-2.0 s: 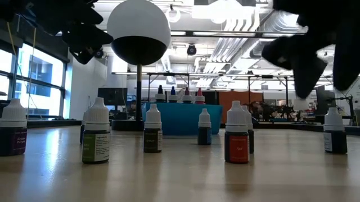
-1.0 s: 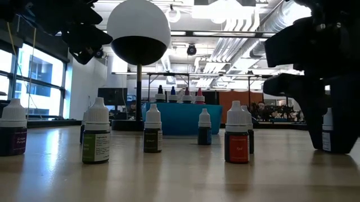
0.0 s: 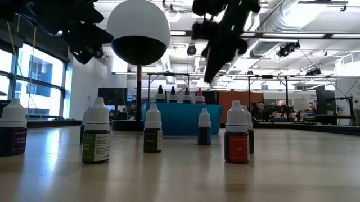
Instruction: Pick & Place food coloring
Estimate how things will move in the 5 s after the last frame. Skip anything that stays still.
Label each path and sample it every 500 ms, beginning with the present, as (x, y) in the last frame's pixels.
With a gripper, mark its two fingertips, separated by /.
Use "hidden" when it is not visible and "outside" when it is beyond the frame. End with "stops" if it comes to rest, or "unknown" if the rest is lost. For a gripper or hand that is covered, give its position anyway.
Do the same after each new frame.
robot's right gripper: (206, 83)/(205, 83) (204, 119)/(203, 119) (203, 121)/(202, 120) (207, 89)/(205, 90) (242, 86)/(227, 90) (245, 126)/(231, 125) (239, 140)/(228, 140) (239, 140)/(235, 141) (200, 88)/(199, 87) (207, 116)/(207, 115) (206, 115)/(206, 114)

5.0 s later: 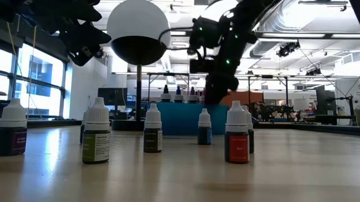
robot's left gripper: (109, 37)/(99, 17) (109, 38)/(99, 17) (114, 52)/(106, 36) (96, 90)/(85, 82) (102, 118)/(95, 114) (99, 118)/(93, 114) (90, 139)/(82, 138) (92, 146)/(85, 146) (121, 119)/(119, 117) (167, 83)/(169, 82) (161, 114)/(164, 114)
robot's right gripper: (206, 115)/(206, 114) (208, 65)/(206, 67) (272, 92)/(264, 92) (271, 120)/(267, 121) (280, 127)/(277, 127) (297, 131)/(294, 131) (309, 132)/(305, 132) (309, 132)/(304, 132) (311, 132)/(307, 132) (307, 131)/(303, 131) (306, 131)/(302, 131)

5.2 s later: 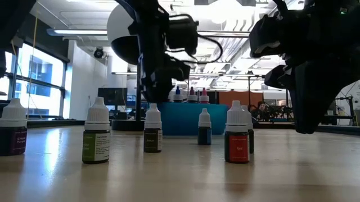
small purple-label bottle: (13, 128) (13, 128) (13, 128) (13, 128) (13, 128) (13, 128) (13, 128) (15, 119) (134, 68) hidden hidden
robot's left gripper: (160, 120)/(163, 120) (158, 126)/(161, 127) (158, 97)/(161, 95) (129, 22)/(126, 10) outside (34, 96)/(5, 92) (28, 135)/outside (23, 137)/(11, 137) (152, 65)/(150, 63) (174, 93)/(175, 92) (181, 109)/(183, 109)
robot's right gripper: (306, 131)/(302, 131) (305, 131)/(300, 131) (304, 130)/(300, 130) (325, 132)/(320, 131) (327, 127)/(322, 127) (315, 118)/(311, 119) (316, 118)/(312, 119) (319, 119)/(315, 120) outside outside outside

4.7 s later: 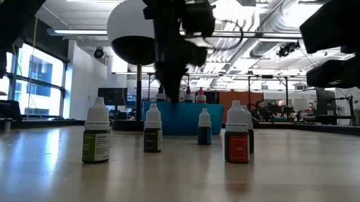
robot's left gripper: (176, 104)/(177, 103) (184, 111)/(186, 111) (175, 33)/(177, 23) outside outside outside outside outside outside (118, 68)/(115, 65) (179, 89)/(180, 88)
robot's right gripper: outside outside outside (335, 125)/(326, 124) (349, 124)/(337, 124) (355, 124)/(343, 125) stops

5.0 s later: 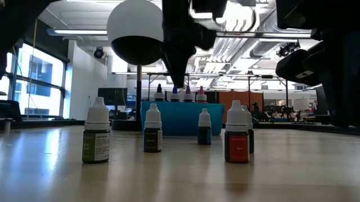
small dark bottle with white cap: (245, 131) (245, 131) (245, 131) (245, 131) (245, 131) (237, 130) (232, 130) (229, 129) hidden hidden hidden
robot's left gripper: (179, 89)/(180, 88) (178, 103)/(179, 103) (179, 112)/(181, 112) (184, 114)/(186, 115) (177, 38)/(179, 31) outside outside (63, 58)/(52, 52) (76, 110)/(71, 109) (86, 109)/(82, 107) (89, 115)/(85, 113)
robot's right gripper: (354, 123)/(342, 124) (356, 124)/(344, 125) (356, 124)/(344, 125) (359, 124)/(346, 125) (301, 112)/(293, 112) (253, 107)/(243, 108) (226, 115)/(221, 117) (224, 139)/(220, 137) (226, 123)/(224, 124) (190, 85)/(191, 84) (203, 120)/(204, 119)

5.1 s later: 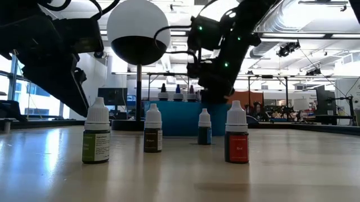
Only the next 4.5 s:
robot's left gripper: (89, 115)/(86, 113) (91, 113)/(88, 111) (91, 113)/(88, 111) (93, 112)/(90, 109) (93, 112)/(90, 109) (93, 112)/(89, 109) (94, 111)/(90, 108) stops
robot's right gripper: (204, 122)/(205, 121) (204, 119)/(204, 119) (203, 99)/(203, 100) (200, 79)/(195, 84) (204, 138)/(201, 135) (208, 117)/(207, 117) (201, 91)/(202, 91) (208, 118)/(208, 118) (202, 95)/(202, 95) (234, 52)/(219, 66)

